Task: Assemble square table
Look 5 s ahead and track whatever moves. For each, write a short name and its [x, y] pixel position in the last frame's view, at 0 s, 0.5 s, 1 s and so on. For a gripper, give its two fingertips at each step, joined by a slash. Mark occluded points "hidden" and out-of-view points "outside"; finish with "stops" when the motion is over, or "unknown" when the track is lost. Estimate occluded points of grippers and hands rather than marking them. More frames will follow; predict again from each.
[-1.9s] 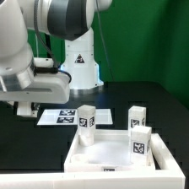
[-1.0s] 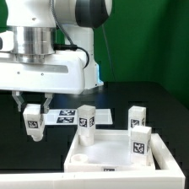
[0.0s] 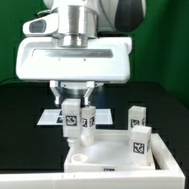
white table leg: [72, 122] [72, 126] [72, 130] [73, 134] [75, 136] [78, 138] [77, 139] [76, 139] stops
gripper: [61, 107]/[77, 107] [69, 106]/[85, 106] [70, 116]/[86, 116] [65, 119]/[81, 120] [70, 120]/[86, 120] [70, 123]/[86, 124] [68, 126]/[84, 127] [61, 126]/[91, 128] [55, 119]/[92, 120] [54, 115]/[91, 115] [60, 124]/[95, 124]

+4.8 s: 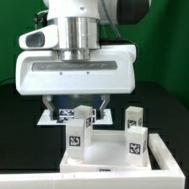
white table leg: [75, 140] [75, 140] [74, 140] [76, 140] [78, 140] [80, 141] [81, 141] [82, 141] [82, 142] [81, 142] [80, 142]
white square tabletop: [106, 154] [106, 154] [106, 154] [108, 154] [109, 153] [111, 152] [112, 152] [112, 152] [111, 152] [110, 153] [109, 153]
white table leg: [83, 126] [83, 126] [83, 126] [83, 126] [82, 126] [81, 126] [80, 126] [80, 126] stops
white table leg: [134, 127] [134, 127] [134, 127] [133, 126] [132, 125] [130, 125] [128, 124] [128, 124] stops
white table leg: [137, 148] [137, 148] [137, 148] [139, 147] [141, 145] [142, 144] [144, 142] [144, 142] [143, 143] [141, 144] [141, 144]
gripper: [58, 119]/[95, 118] [58, 130]/[94, 130] [63, 130]/[84, 130] [68, 129]/[82, 131] [72, 129]/[81, 133] [81, 129]/[87, 134] [72, 128]/[96, 136] [64, 131]/[99, 132] [63, 133]/[96, 130] [72, 132]/[88, 131] [72, 132]/[88, 133]

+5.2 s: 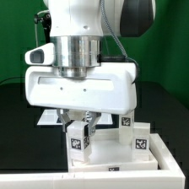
white table leg: [79, 143] [82, 144] [83, 144] [83, 144] [83, 144] [82, 144] [82, 145] [84, 145] [86, 145] [89, 146] [91, 146]
white square tabletop: [110, 153] [109, 152] [109, 152] [109, 152] [109, 152] [108, 152] [108, 153] [108, 153] [112, 154] [117, 155] [120, 156]
white table leg: [78, 126] [74, 127] [73, 127] [73, 127] [73, 127] [73, 127] [73, 128] [73, 128] [78, 128] [84, 128] [88, 128]
white table leg: [126, 125] [121, 123] [120, 123] [120, 123] [120, 123] [120, 123] [121, 124] [121, 124] [126, 125] [134, 127] [139, 128]
white table leg: [141, 144] [143, 141] [143, 140] [144, 140] [144, 140] [143, 141] [142, 141] [143, 141] [146, 144] [150, 146] [153, 148]
gripper: [72, 132]/[86, 134] [76, 132]/[85, 137] [73, 130]/[92, 137] [66, 131]/[98, 135] [63, 134]/[100, 133] [66, 134]/[94, 132] [72, 133]/[89, 132] [76, 133]/[91, 136] [82, 134]/[91, 138] [77, 132]/[99, 140] [72, 133]/[105, 139]

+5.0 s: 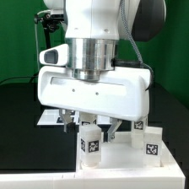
gripper: [72, 133]/[105, 139] [71, 134]/[108, 135] [75, 135]/[100, 133] [80, 134]/[97, 134] [82, 133]/[96, 136] [83, 134]/[92, 140] [74, 132]/[104, 140] [71, 134]/[108, 138] [70, 134]/[106, 133] [81, 134]/[96, 133] [80, 133]/[96, 134]

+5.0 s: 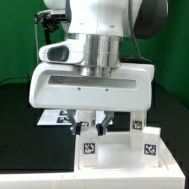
gripper: [80, 133]/[96, 134] [78, 133]/[91, 137] [81, 134]/[89, 139] [76, 130]/[103, 140] [74, 133]/[109, 138] [72, 135]/[108, 134] [78, 135]/[100, 134] [82, 135]/[98, 135] [82, 134]/[96, 137] [86, 134]/[94, 139] [81, 131]/[99, 141]

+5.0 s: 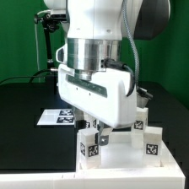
gripper: [81, 131]/[99, 141] [73, 131]/[104, 140] [74, 134]/[110, 137] [75, 136]/[104, 136] [82, 135]/[98, 136] [84, 135]/[98, 139] [87, 133]/[95, 139] [84, 131]/[99, 142] [78, 132]/[107, 142] [75, 134]/[111, 137] [75, 135]/[107, 136]

